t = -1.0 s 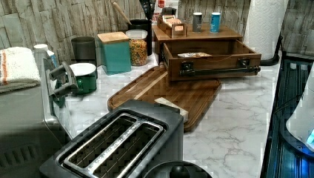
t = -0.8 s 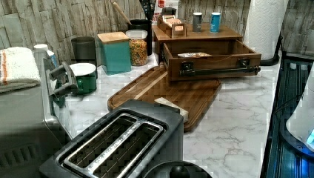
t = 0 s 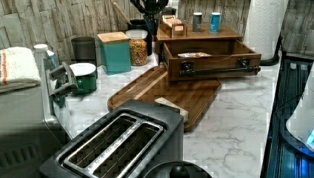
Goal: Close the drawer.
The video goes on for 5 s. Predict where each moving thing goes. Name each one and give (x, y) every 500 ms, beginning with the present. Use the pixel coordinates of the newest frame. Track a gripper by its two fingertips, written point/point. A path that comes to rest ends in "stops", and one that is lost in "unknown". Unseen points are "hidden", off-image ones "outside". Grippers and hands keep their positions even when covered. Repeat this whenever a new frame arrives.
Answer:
wooden drawer with black handle: (208, 59) (208, 59) (208, 59) (208, 59) (208, 59) (208, 59) (208, 59) (207, 59) (207, 58) (203, 53) (198, 48)
black robot gripper: (154, 36)/(152, 34) (153, 59)/(151, 57) (167, 76)/(165, 74) (187, 75)/(184, 74) (199, 74)/(196, 72) (204, 75)/(201, 73) (213, 80)/(211, 79) (217, 80)/(215, 79) (215, 78)/(213, 77) (211, 71)/(208, 69) (203, 62)/(201, 60)

